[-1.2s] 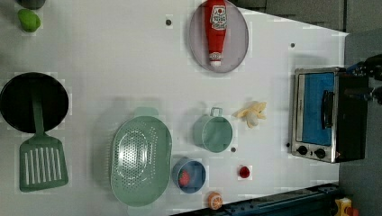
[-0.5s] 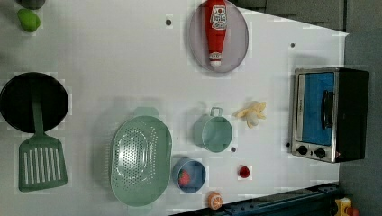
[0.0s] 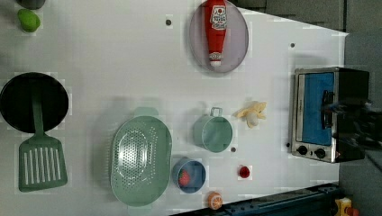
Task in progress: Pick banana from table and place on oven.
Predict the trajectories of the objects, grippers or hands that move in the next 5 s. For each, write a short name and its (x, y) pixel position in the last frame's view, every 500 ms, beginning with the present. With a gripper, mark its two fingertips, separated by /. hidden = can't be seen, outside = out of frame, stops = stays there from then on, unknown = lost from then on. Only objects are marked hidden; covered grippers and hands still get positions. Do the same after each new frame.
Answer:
peeled toy banana: (251, 113) (251, 113) (252, 113) (252, 113) (253, 112) (284, 110) (347, 109) (375, 112) (379, 119) (379, 125) (370, 123)
black robot gripper: (322, 108)/(332, 135) (280, 109)/(292, 131) (259, 109)/(271, 126) (254, 108)/(264, 122) (249, 108)/(257, 118) (278, 103)/(288, 114) (343, 99)/(356, 115) (370, 101)/(380, 118) (373, 111)/(380, 127) (373, 120)/(380, 135) outside

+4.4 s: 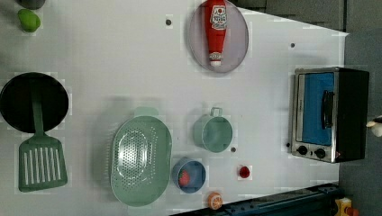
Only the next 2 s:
peeled toy banana: (380, 126) (372, 123) (364, 121) (356, 118) (356, 118)
black robot gripper: (373, 120)/(380, 135) outside outside outside (369, 88)/(377, 119)

